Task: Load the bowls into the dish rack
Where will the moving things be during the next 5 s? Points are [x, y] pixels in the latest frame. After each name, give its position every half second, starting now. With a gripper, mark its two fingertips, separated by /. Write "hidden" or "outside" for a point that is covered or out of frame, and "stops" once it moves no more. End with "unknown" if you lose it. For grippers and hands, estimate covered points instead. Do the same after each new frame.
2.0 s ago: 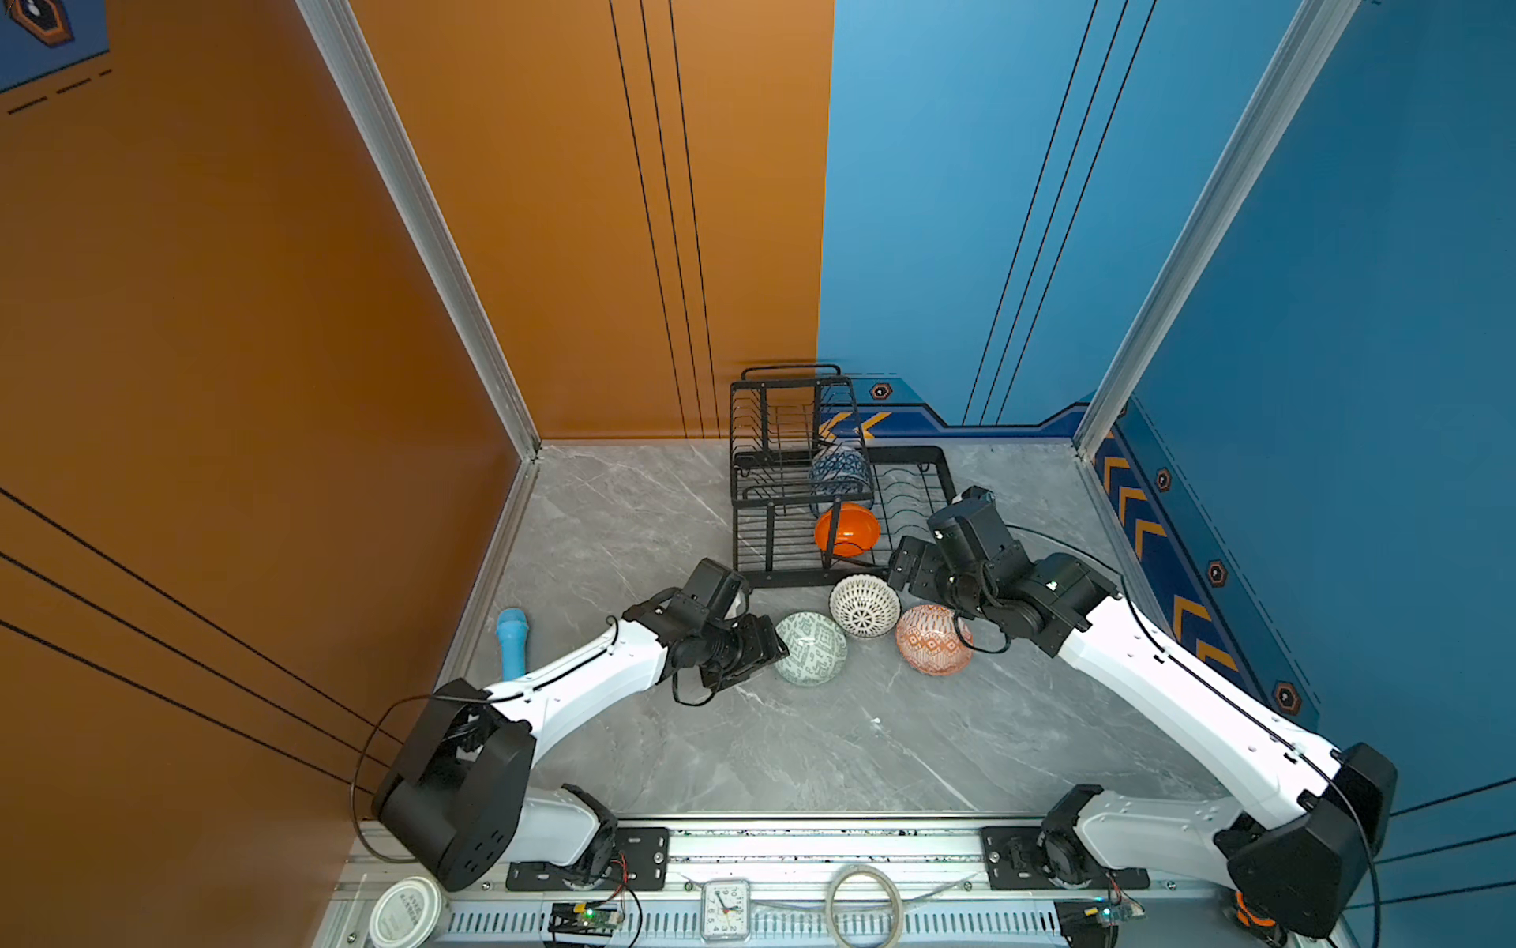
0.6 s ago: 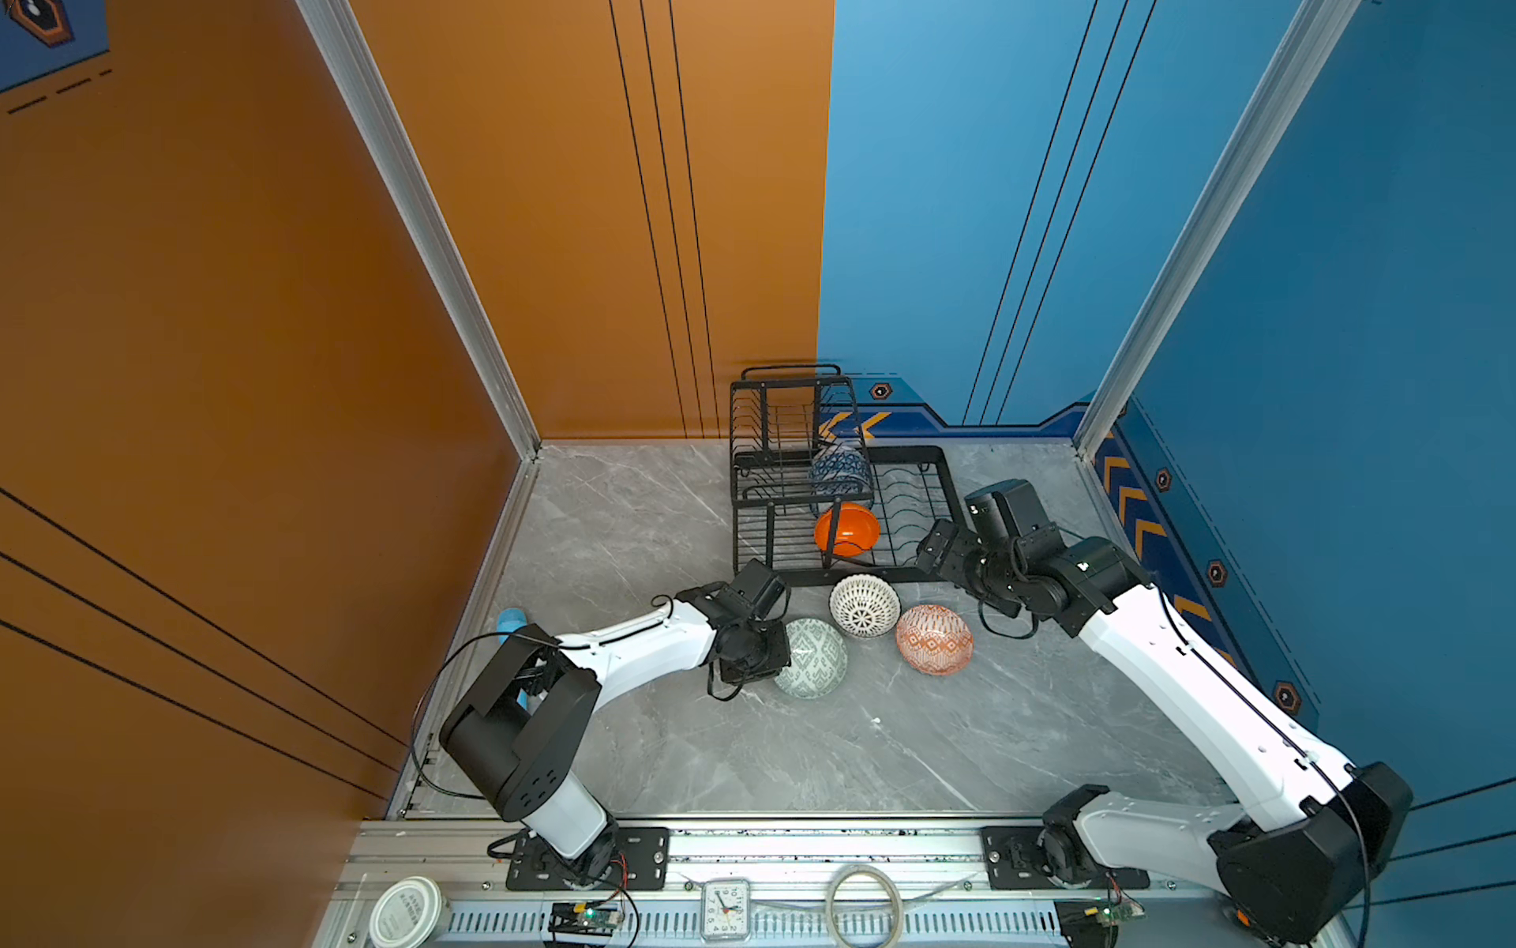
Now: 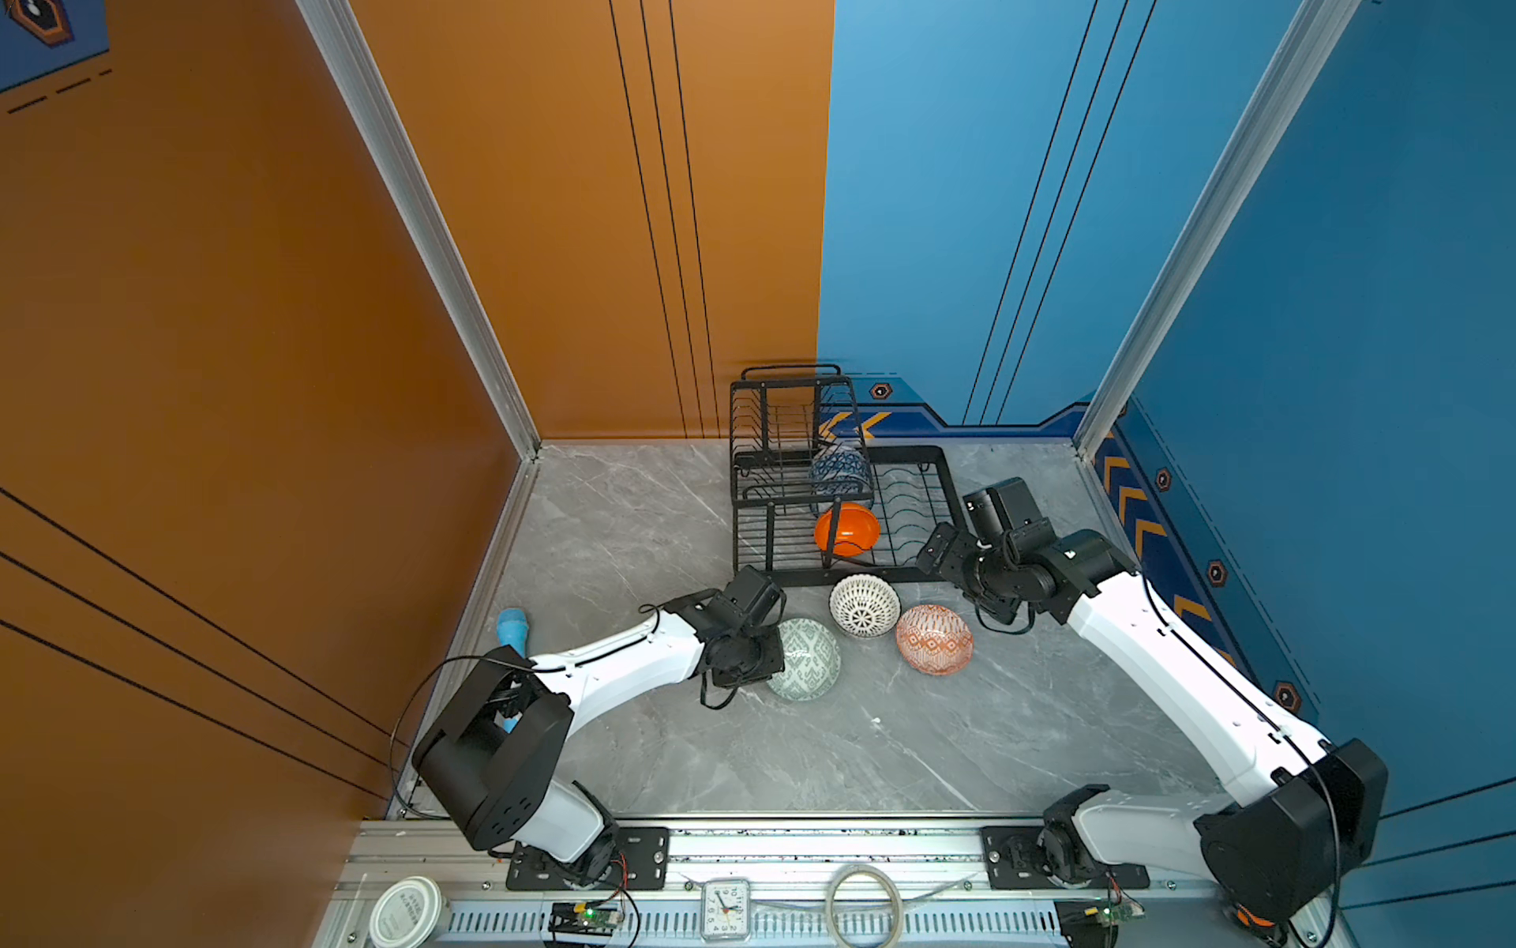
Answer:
green patterned bowl: [801, 659] [777, 635] [741, 607] [720, 514] [721, 435] [755, 393] [786, 388] [791, 387] [791, 384] [791, 385] [809, 393]
robot's left gripper: [768, 670]/[772, 669] [745, 650]/[748, 649] [712, 622]/[715, 620] [688, 530]/[691, 528] [683, 451]/[686, 449] [710, 396]/[714, 395] [749, 395]/[753, 394] [752, 393]/[757, 393] [757, 396]/[761, 395] [755, 397]/[761, 396] [757, 400]/[787, 396]
robot's right gripper: [919, 556]/[974, 593] [915, 550]/[971, 586] [914, 532]/[968, 569] [904, 453]/[951, 498] [872, 376]/[901, 435] [811, 333]/[822, 404] [799, 335]/[800, 384] [799, 338]/[799, 363] [792, 340]/[791, 347] [789, 340]/[789, 346] [803, 352]/[803, 358]

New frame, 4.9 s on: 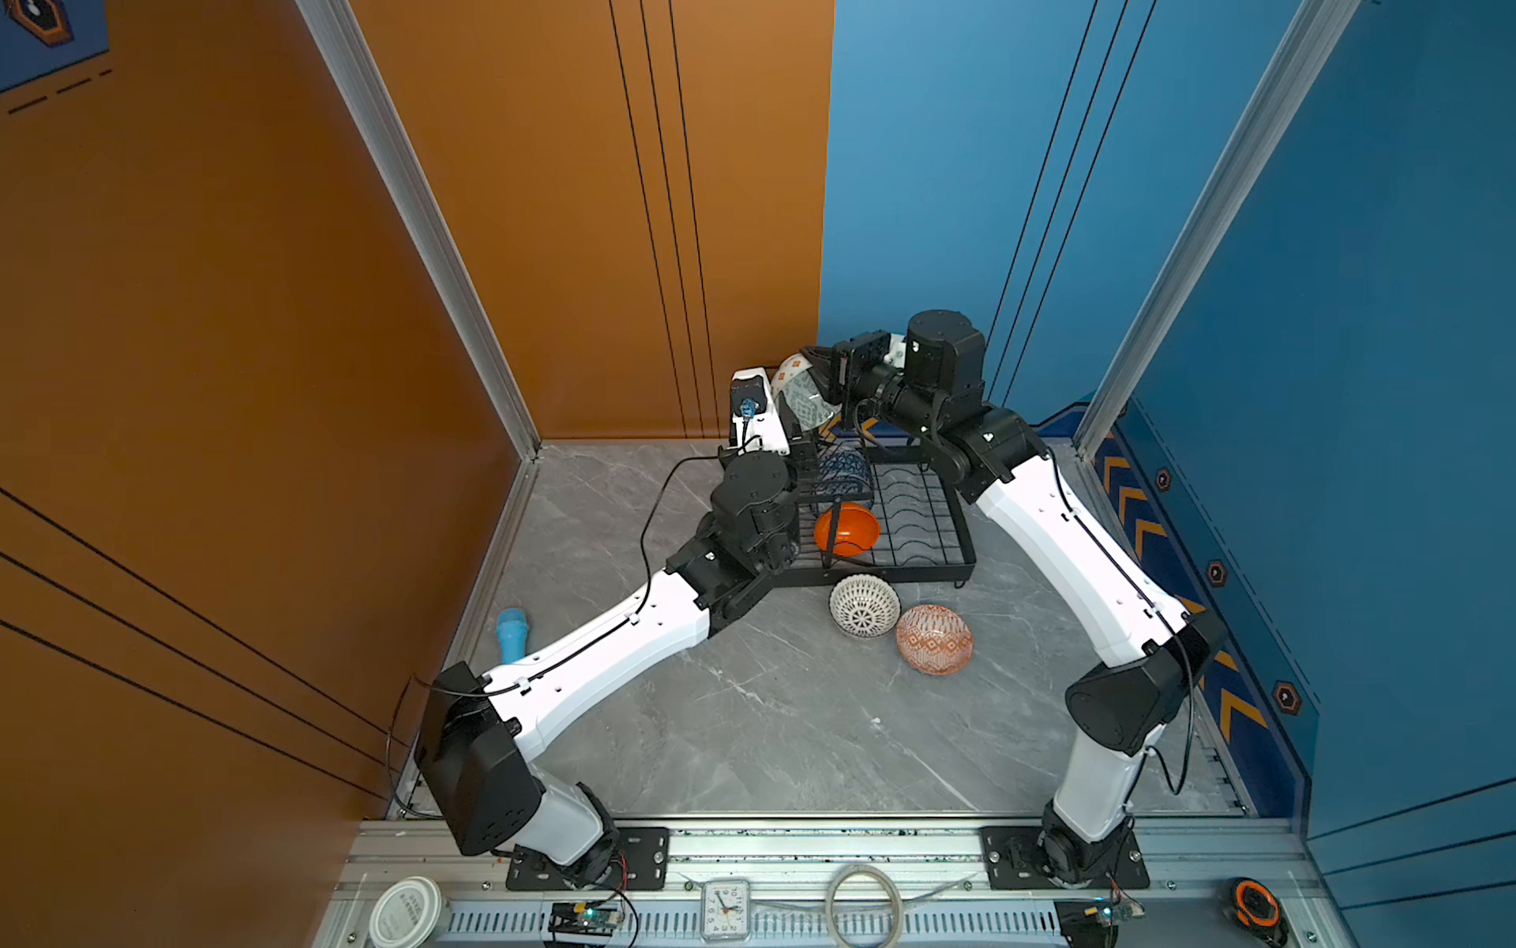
green patterned bowl: [805, 393] [833, 389] [870, 392] [904, 400] [913, 399] [922, 398] [917, 425] [910, 446] [907, 450] [905, 460] [902, 462]
robot's left gripper: [758, 400]/[784, 396] [751, 407]/[808, 403] [726, 420]/[808, 416] [744, 442]/[823, 448] [755, 435]/[831, 449] [790, 421]/[863, 438] [809, 425]/[879, 446] stops
robot's right gripper: [802, 350]/[802, 356] [830, 347]/[829, 353] [870, 350]/[869, 355] [924, 360]/[923, 365] [929, 370]/[929, 375] [934, 358]/[934, 362] [923, 396]/[923, 400] [908, 425]/[908, 428] [902, 433]/[902, 436] stops

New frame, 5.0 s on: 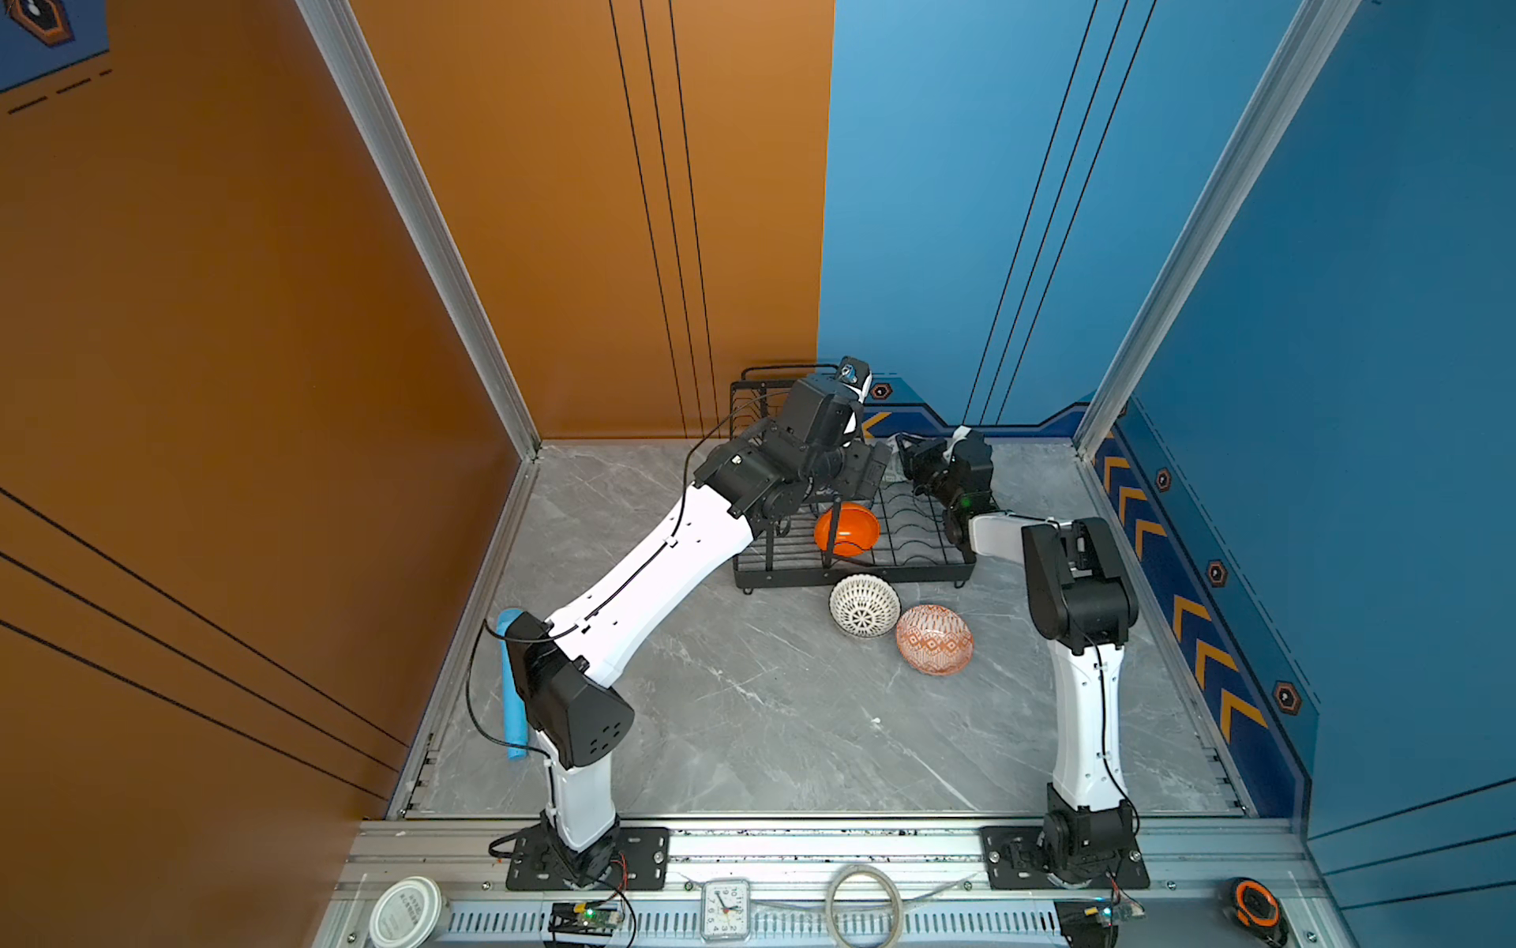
robot's left gripper: [816, 428]/[879, 454] [815, 429]/[877, 455] [816, 431]/[879, 458] [816, 431]/[878, 458] [816, 431]/[878, 458] [816, 431]/[879, 457] [821, 428]/[883, 454] [828, 426]/[891, 453] [836, 429]/[900, 456] [821, 442]/[887, 466] [768, 486]/[837, 496]
robot's right gripper: [899, 436]/[899, 439] [897, 442]/[897, 444] [897, 446]/[897, 448] [897, 447]/[898, 450] [896, 446]/[897, 449] [891, 444]/[893, 451] [898, 441]/[899, 450] [903, 439]/[904, 454] [906, 440]/[909, 465] [910, 420]/[916, 464] [919, 415]/[935, 459]

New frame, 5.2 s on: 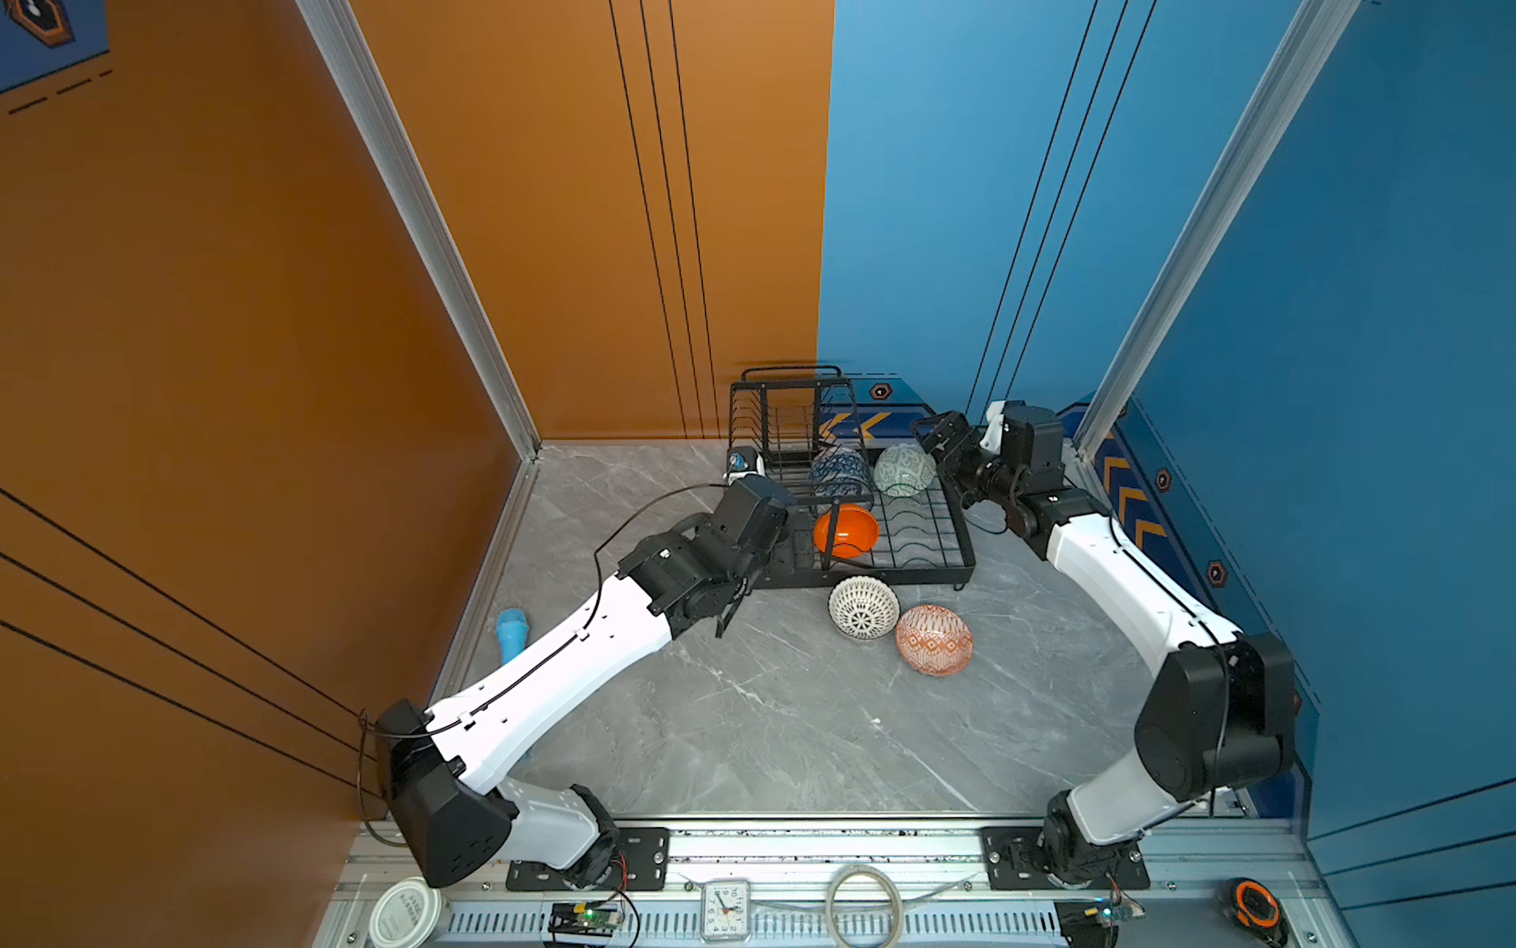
white lattice-patterned bowl: [865, 604] [865, 604] [865, 604] [865, 607] [865, 609] [865, 611] [861, 611] [857, 611] [907, 557] [938, 469] [874, 423]
robot's left gripper: [738, 529]/[805, 527] [738, 588]/[798, 570] [803, 634]/[859, 610] [827, 646]/[865, 622] [815, 647]/[843, 627] [823, 639]/[840, 628] [834, 631]/[838, 629] [825, 629]/[829, 627] [871, 569]/[875, 568] [899, 471]/[904, 471] [815, 406]/[819, 406]
robot's right gripper: [911, 424]/[937, 465] [918, 518]/[965, 544] [918, 591]/[972, 607] [928, 599]/[983, 615] [943, 600]/[998, 618] [952, 604]/[1009, 624] [961, 602]/[1018, 624] [967, 583]/[1021, 614] [997, 509]/[1037, 558] [1021, 427]/[1047, 488] [981, 359]/[996, 420]

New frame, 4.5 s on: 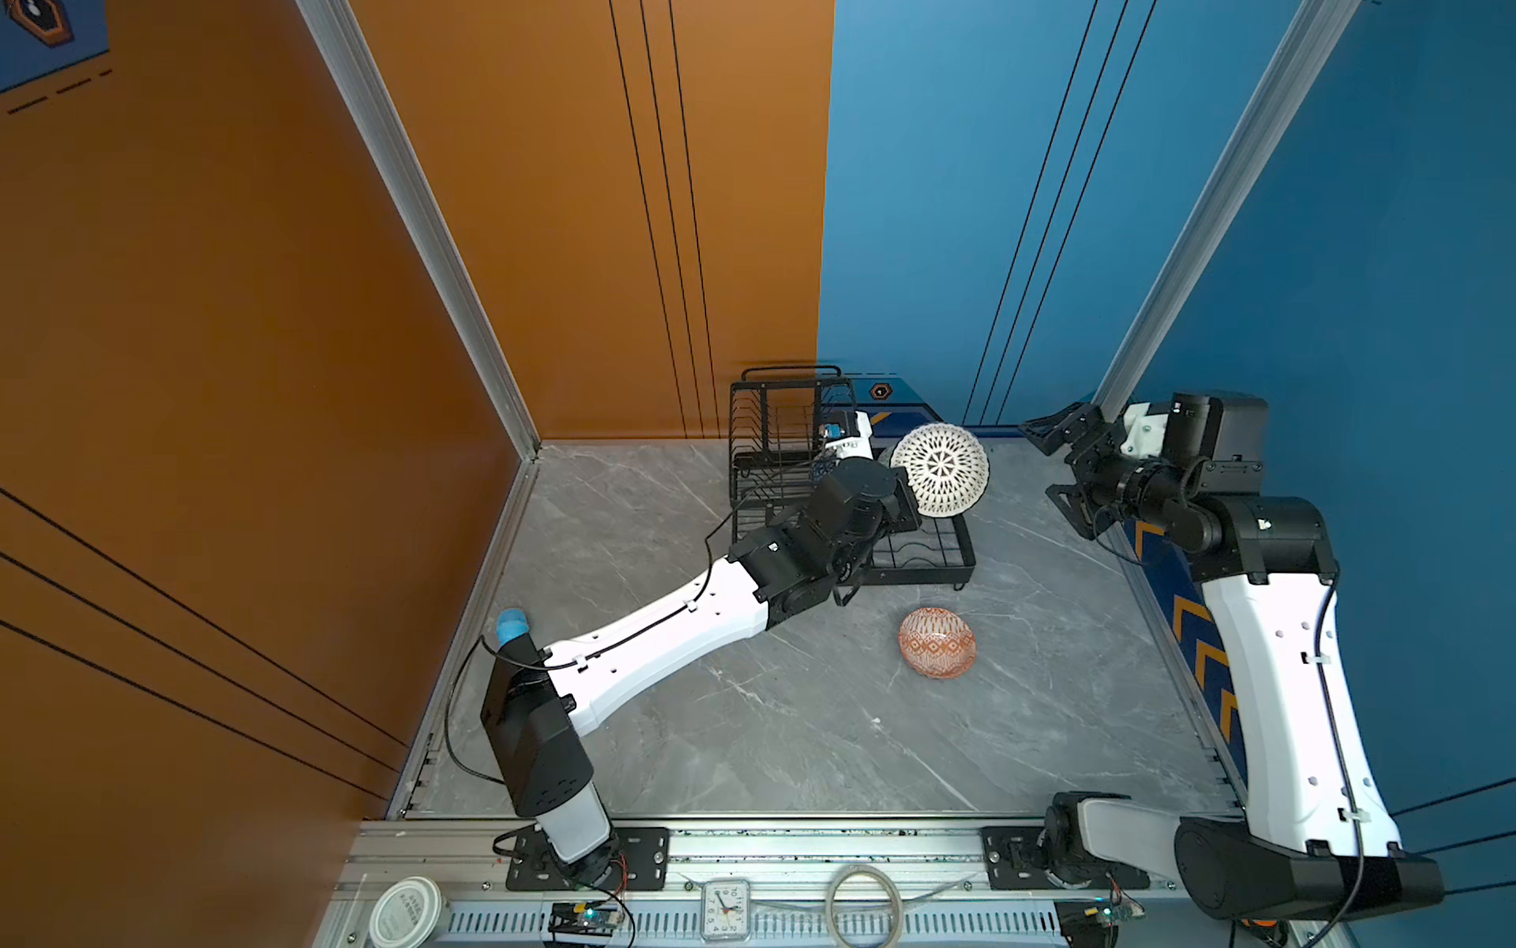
white lattice-patterned bowl: [938, 469] [874, 423] [810, 377] [810, 391] [812, 397] [809, 402] [817, 393] [843, 401] [891, 401] [905, 428] [919, 455]
robot's left gripper: [899, 471]/[904, 471] [815, 406]/[819, 406] [767, 383]/[772, 382] [763, 398]/[767, 398] [767, 402]/[772, 402] [765, 410]/[770, 409] [762, 410]/[791, 407] [729, 410]/[804, 399] [758, 433]/[836, 431] [791, 421]/[869, 432] [802, 414]/[869, 436]
robot's right gripper: [1021, 427]/[1047, 488] [981, 359]/[996, 420] [867, 332]/[881, 394] [816, 335]/[825, 388] [805, 347]/[809, 379] [791, 364]/[792, 372] [806, 358]/[807, 363] [837, 367]/[837, 372] [892, 368]/[892, 373] [927, 391]/[927, 396] [944, 409]/[945, 413]

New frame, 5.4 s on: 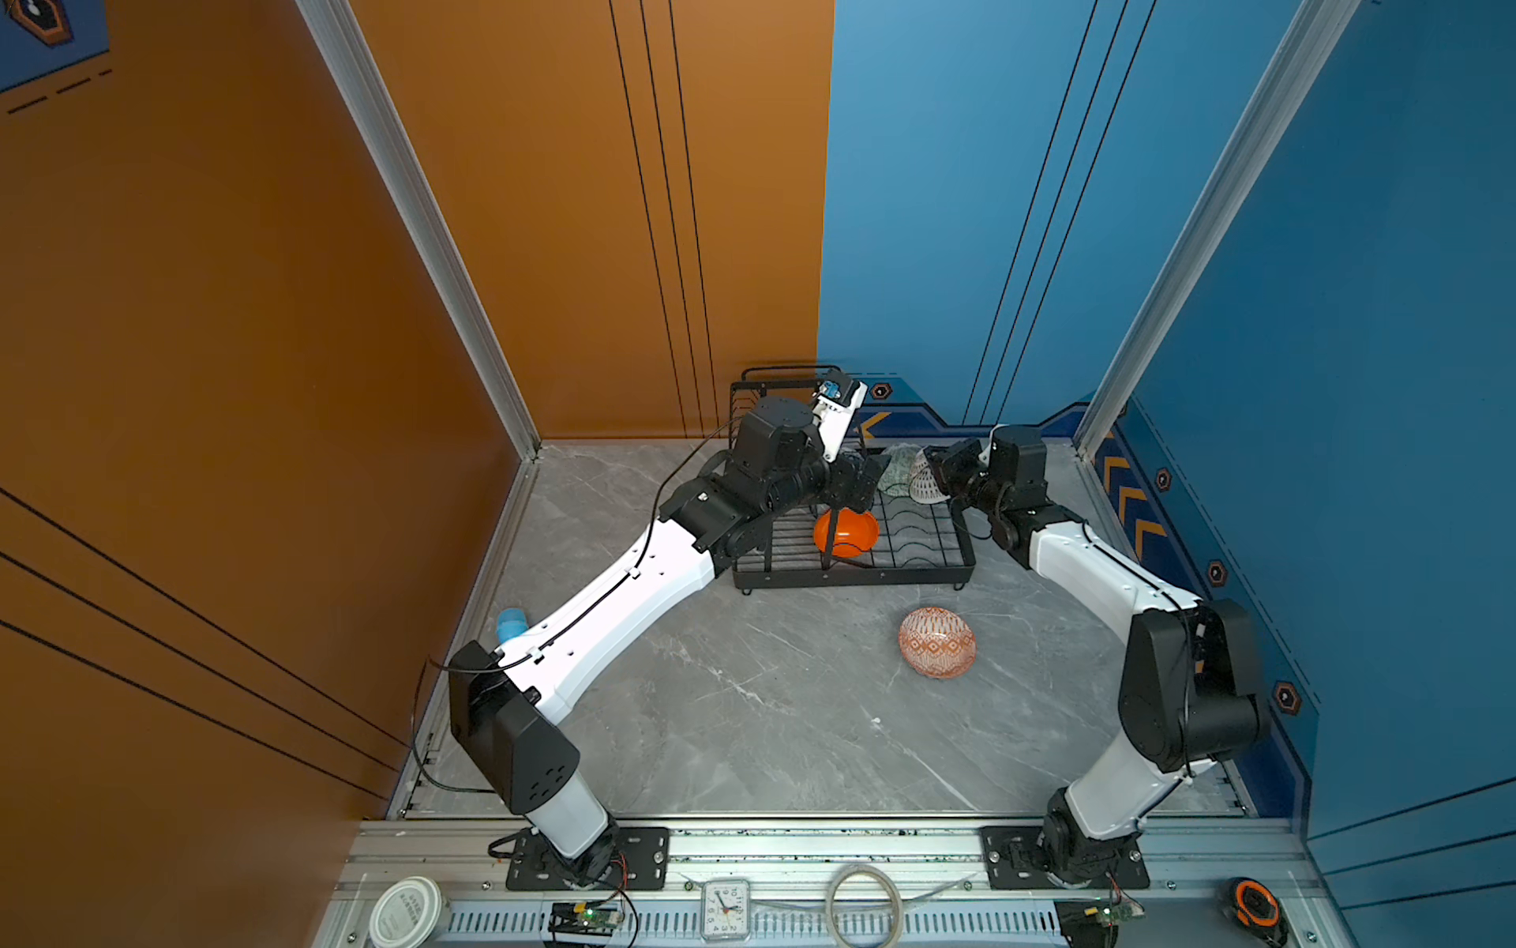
white lattice-patterned bowl: [931, 476] [917, 479] [903, 481] [900, 481] [902, 489] [905, 499] stops
robot's right gripper: [927, 449]/[928, 453] [905, 469]/[907, 473] [894, 459]/[895, 462] [892, 459]/[893, 461] [896, 464]/[897, 466] [897, 476]/[898, 479] [899, 482]/[900, 485] [899, 485]/[901, 488] [901, 489]/[904, 498] stops

